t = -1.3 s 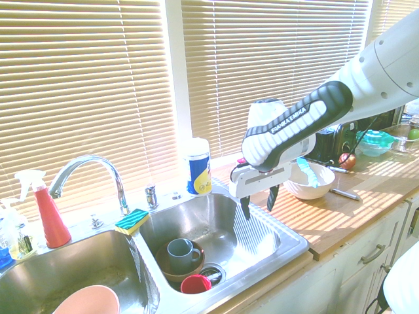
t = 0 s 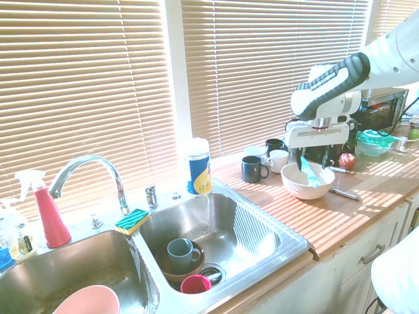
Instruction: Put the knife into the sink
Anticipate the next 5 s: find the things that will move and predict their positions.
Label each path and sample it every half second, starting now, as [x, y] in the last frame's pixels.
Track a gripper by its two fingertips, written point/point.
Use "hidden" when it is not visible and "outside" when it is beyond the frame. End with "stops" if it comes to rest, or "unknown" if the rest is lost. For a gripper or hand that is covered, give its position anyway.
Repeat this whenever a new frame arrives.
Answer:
light blue knife: [308, 173] [308, 173] [308, 173] [308, 173] [306, 172] [301, 164] [272, 159] [237, 186] [222, 226] [219, 252] [217, 260]
robot gripper: [300, 170]/[323, 169] [304, 176]/[326, 175] [301, 179]/[323, 178] [304, 180]/[318, 178] [305, 180]/[315, 177] [300, 172]/[309, 169] [270, 168]/[279, 162] [238, 197]/[247, 189] [225, 238]/[233, 230] [223, 266]/[231, 258] [223, 276]/[230, 269]

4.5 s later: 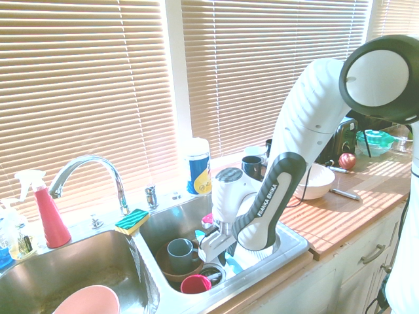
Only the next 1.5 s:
light blue knife: [219, 252] [217, 259] [217, 262] [216, 264]
robot gripper: [223, 266]/[231, 258] [223, 275]/[230, 268] [219, 278]/[230, 271] [216, 280]/[231, 273]

